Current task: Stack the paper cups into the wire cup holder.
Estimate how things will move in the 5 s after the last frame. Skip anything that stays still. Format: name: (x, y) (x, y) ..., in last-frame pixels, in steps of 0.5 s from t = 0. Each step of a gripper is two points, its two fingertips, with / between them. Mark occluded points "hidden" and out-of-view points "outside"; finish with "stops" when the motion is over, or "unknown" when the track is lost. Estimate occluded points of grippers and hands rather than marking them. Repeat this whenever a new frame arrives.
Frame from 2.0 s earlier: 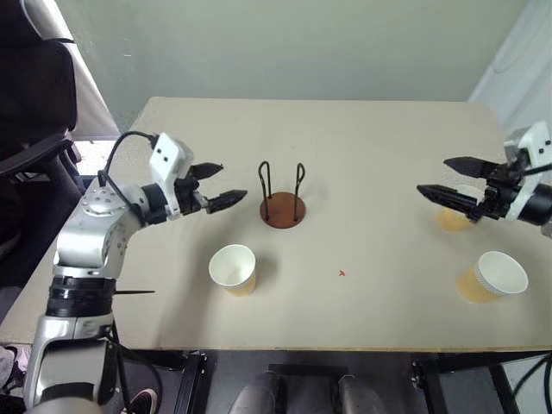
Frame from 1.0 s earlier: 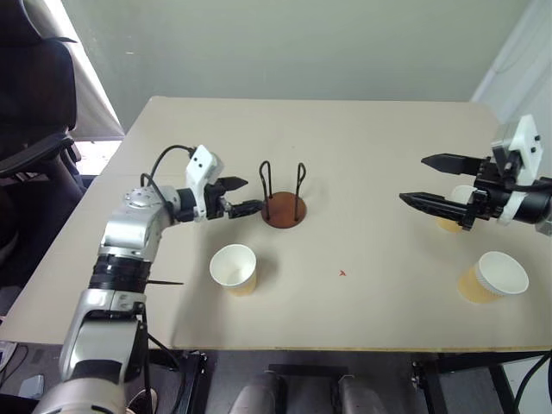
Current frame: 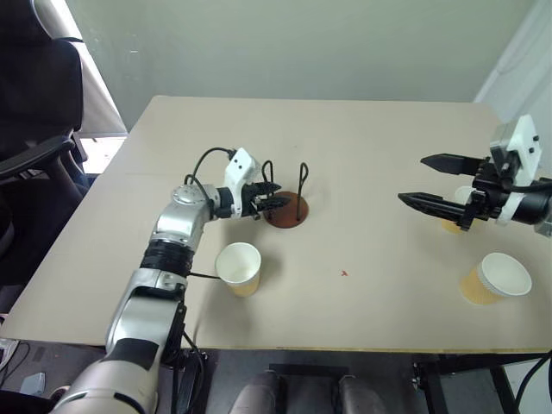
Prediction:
wire cup holder with wooden base: (283, 199) (286, 200) (317, 204) (347, 213) (355, 228) (363, 243) (360, 244) stops
yellow paper cup: (461, 209) (461, 209) (468, 210) (474, 210) stops
left gripper: (281, 187)/(292, 200) (287, 193)/(288, 197) (317, 197)/(318, 200) (347, 205)/(348, 209) (356, 221)/(357, 224) (366, 236)/(366, 240) (364, 230)/(364, 252) (358, 223)/(359, 257) (343, 210)/(346, 244) (330, 198)/(334, 232) (316, 168)/(323, 203)
right gripper: (420, 160)/(398, 195) (421, 160)/(398, 195) (444, 172)/(422, 207) (474, 181)/(450, 218) (484, 185)/(459, 223) (495, 188)/(467, 228) (490, 187)/(463, 227) (485, 187)/(459, 226) (481, 184)/(456, 223) stops

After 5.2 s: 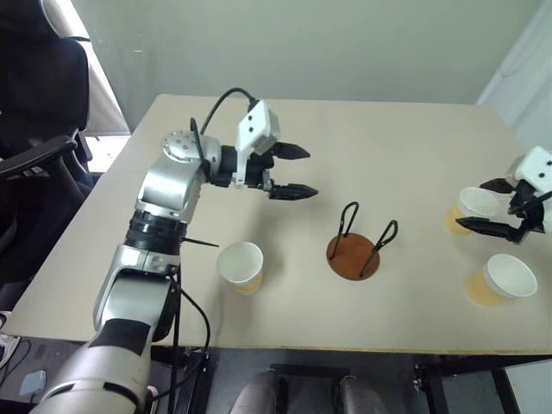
yellow paper cup: (474, 210) (474, 210) (470, 211) (460, 201) (425, 170) (390, 210) (360, 238) stops
left gripper: (310, 155)/(318, 191) (304, 161)/(312, 199) (300, 163)/(307, 201) (295, 165)/(302, 203) (291, 173)/(295, 211) (293, 176)/(296, 214) (289, 175)/(293, 213) (274, 188)/(273, 231) (259, 201)/(252, 249) (245, 219)/(234, 268) (235, 235)/(221, 282)
right gripper: (479, 185)/(455, 220) (473, 195)/(455, 228) (468, 206)/(458, 225) (459, 207)/(454, 212) (427, 183)/(422, 189) (397, 213)/(394, 223) (370, 209)/(372, 237) (379, 207)/(382, 236) (388, 205)/(392, 235) (397, 203)/(401, 235) (401, 200)/(405, 231)

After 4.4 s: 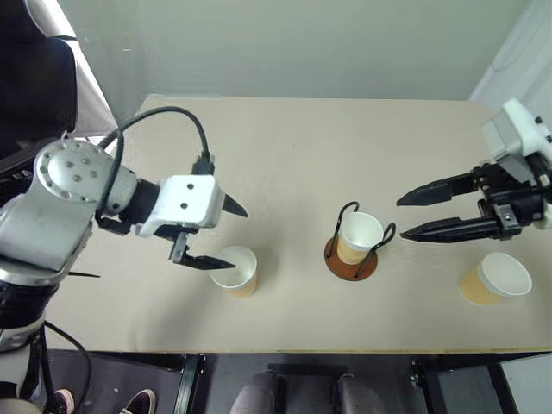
yellow paper cup: (234, 271) (234, 271) (233, 270) (229, 268) (229, 270) (229, 270) (229, 270) (231, 268) (243, 251) (270, 195) (307, 142)
left gripper: (248, 216)/(236, 266) (237, 231)/(223, 279) (230, 238)/(215, 284) (234, 218)/(220, 266) (233, 242)/(210, 294) (230, 257)/(203, 305) (230, 264)/(205, 306) (233, 272)/(219, 295) (237, 265)/(234, 268) (263, 209)/(262, 214) (294, 156)/(296, 162)
right gripper: (396, 204)/(400, 235) (400, 201)/(405, 232) (404, 198)/(408, 229) (405, 198)/(410, 229) (408, 203)/(414, 233) (402, 229)/(412, 262) (400, 238)/(412, 273) (398, 235)/(409, 270) (402, 229)/(411, 262) (408, 215)/(412, 245) (404, 219)/(406, 248)

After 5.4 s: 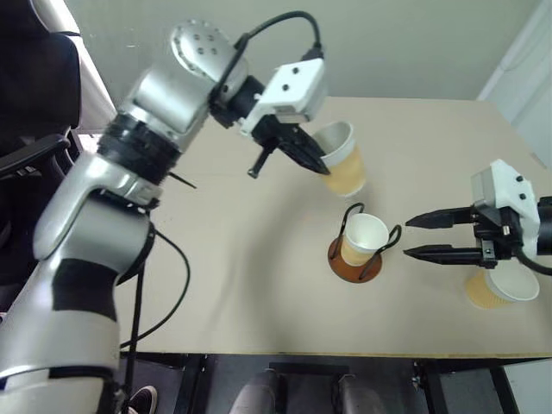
yellow paper cup: (339, 159) (380, 162) (383, 186) (381, 201) (377, 217) (375, 225) (373, 232) stops
left gripper: (329, 167)/(329, 174) (371, 171)/(370, 178) (374, 194)/(372, 200) (371, 208)/(370, 215) (366, 223)/(364, 230) (371, 212)/(363, 224) (384, 173)/(366, 199) (347, 146)/(338, 175) (349, 150)/(339, 179) (341, 156)/(331, 185) (330, 163)/(321, 189)
right gripper: (405, 223)/(403, 251) (417, 235)/(413, 263) (416, 231)/(411, 259) (415, 230)/(409, 258) (434, 220)/(427, 248) (459, 202)/(448, 231) (461, 197)/(448, 223) (509, 247)/(492, 283) (525, 272)/(509, 317) (506, 276)/(496, 314) (494, 282)/(488, 290)

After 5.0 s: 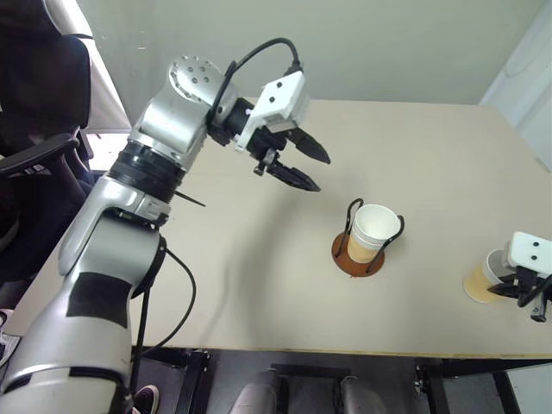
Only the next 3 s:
yellow paper cup: (498, 276) (478, 173) (409, 187) (392, 213) (377, 227) (377, 227) (372, 225)
left gripper: (329, 163)/(320, 190) (311, 167)/(302, 193) (312, 170)/(304, 195) (312, 170)/(304, 196) (311, 174)/(304, 200) (297, 189)/(294, 213) (266, 162)/(279, 179)
right gripper: (493, 283)/(487, 289) (475, 191)/(468, 197) (410, 207)/(404, 213) (397, 227)/(393, 236) (380, 209)/(387, 249) (408, 132)/(380, 167) (442, 165)/(437, 167)

